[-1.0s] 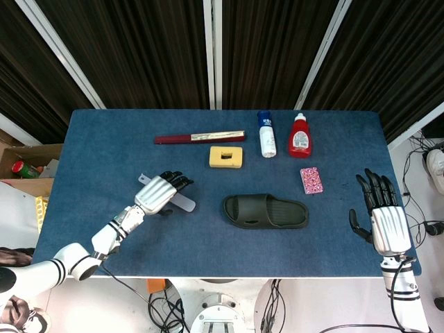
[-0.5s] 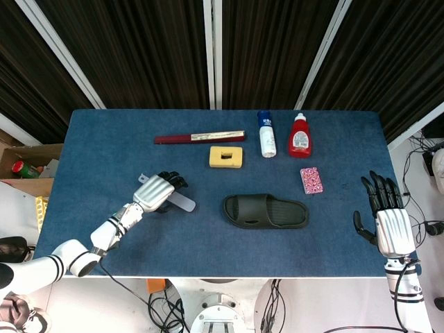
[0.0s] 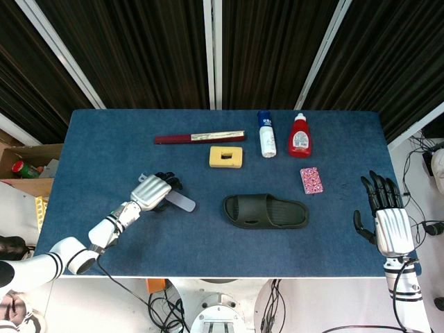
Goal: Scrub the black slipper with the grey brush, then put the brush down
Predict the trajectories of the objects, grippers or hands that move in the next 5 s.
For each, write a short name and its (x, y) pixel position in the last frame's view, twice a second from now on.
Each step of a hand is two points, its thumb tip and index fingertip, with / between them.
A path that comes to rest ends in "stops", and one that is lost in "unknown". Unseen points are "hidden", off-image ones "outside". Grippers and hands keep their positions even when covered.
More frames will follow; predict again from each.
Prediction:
grey brush: (168, 194) (168, 194) (166, 195) (171, 192) (170, 186) (165, 184) (160, 181) (169, 191) (193, 191) (214, 200) (228, 203)
left robot hand: (165, 208)/(182, 188) (165, 207)/(180, 190) (165, 207)/(178, 191) (173, 202)/(182, 185) (177, 197)/(183, 173) (177, 202)/(180, 162) (163, 189)/(166, 173) (171, 199)/(177, 184) (194, 200)/(200, 184) (212, 208)/(219, 193) (223, 210)/(231, 196)
right robot hand: (357, 210)/(361, 176) (357, 210)/(361, 177) (357, 210)/(361, 177) (357, 210)/(361, 177) (358, 211)/(362, 178) (359, 211)/(363, 177) (358, 210)/(362, 177) (348, 210)/(348, 177) (311, 225)/(296, 206) (300, 231)/(286, 216) (301, 232)/(289, 218)

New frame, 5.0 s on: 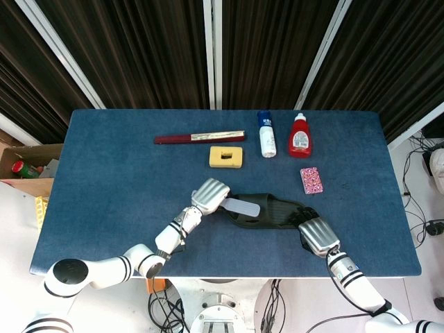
grey brush: (228, 203) (228, 198) (219, 185) (230, 195) (233, 198) (224, 189) (199, 178) (170, 187) (162, 193) (171, 195) (170, 192)
left robot hand: (223, 210)/(231, 196) (224, 206)/(232, 192) (216, 192)/(221, 178) (226, 202)/(233, 188) (228, 205)/(236, 190) (220, 197)/(227, 182) (197, 186)/(202, 171) (169, 194)/(174, 179) (161, 202)/(164, 184) (171, 206)/(165, 182) (166, 204)/(171, 169)
right robot hand: (301, 232)/(289, 218) (302, 232)/(291, 218) (302, 232)/(291, 218) (302, 232)/(290, 218) (302, 232)/(289, 218) (302, 232)/(289, 218) (303, 230)/(291, 213) (316, 219)/(308, 195) (334, 208)/(339, 176) (336, 207)/(342, 176) (339, 206)/(345, 174)

